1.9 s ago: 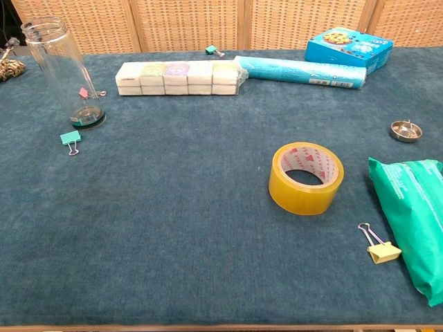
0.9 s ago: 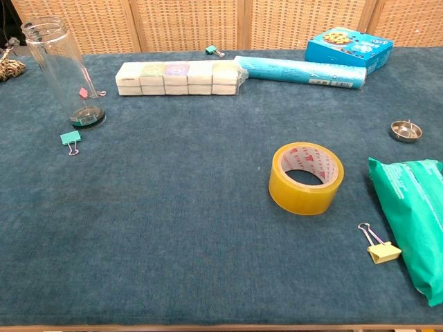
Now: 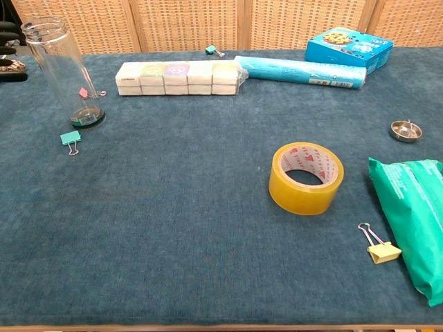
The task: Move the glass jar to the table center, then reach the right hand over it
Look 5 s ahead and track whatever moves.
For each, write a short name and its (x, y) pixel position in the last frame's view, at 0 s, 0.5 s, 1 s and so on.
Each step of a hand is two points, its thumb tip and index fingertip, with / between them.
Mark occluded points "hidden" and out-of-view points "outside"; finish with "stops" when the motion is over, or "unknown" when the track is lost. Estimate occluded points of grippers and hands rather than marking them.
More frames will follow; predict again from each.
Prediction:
clear glass jar: (66, 73) (66, 73) (70, 73) (73, 67) (104, 48) (197, 46) (223, 68) (221, 82) (215, 88) stops
left robot hand: (26, 77)/(18, 27) (70, 73)/(58, 27) (88, 75)/(79, 33) (89, 66)/(82, 28) (116, 40)/(109, 6) (211, 35)/(209, 5) (241, 66)/(239, 27) (239, 79)/(237, 40) (228, 80)/(224, 40) (184, 54)/(183, 19) (107, 12)/(104, 0)

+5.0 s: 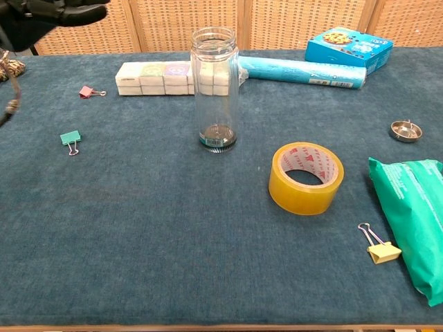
small metal tea strainer: (406, 131) (406, 131) (406, 131) (406, 131) (406, 131) (406, 131) (405, 131) (403, 131) (402, 132) (399, 132) (397, 108)
right robot hand: outside outside (442, 124)/(442, 91) (430, 130)/(403, 99) (421, 129)/(394, 103) (414, 133)/(389, 111) (411, 129)/(393, 113) (409, 128)/(397, 118) (406, 129)/(399, 123) (402, 128)/(399, 124) (401, 100)/(399, 97)

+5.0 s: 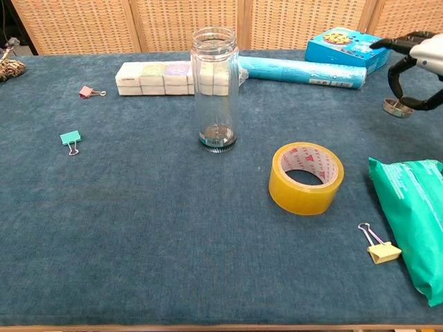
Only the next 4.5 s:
small metal tea strainer: (397, 108) (397, 41) hidden (224, 6) (221, 12) (215, 19) (212, 26) (210, 31) (214, 46) (214, 46)
right robot hand: (401, 100)/(399, 97) (403, 29)/(401, 25) outside (223, 0)/(220, 0) (219, 1)/(216, 0) (212, 4)/(210, 1) (210, 11)/(208, 8) (207, 12)/(195, 11) (212, 1)/(197, 0) (338, 17)/(315, 0)

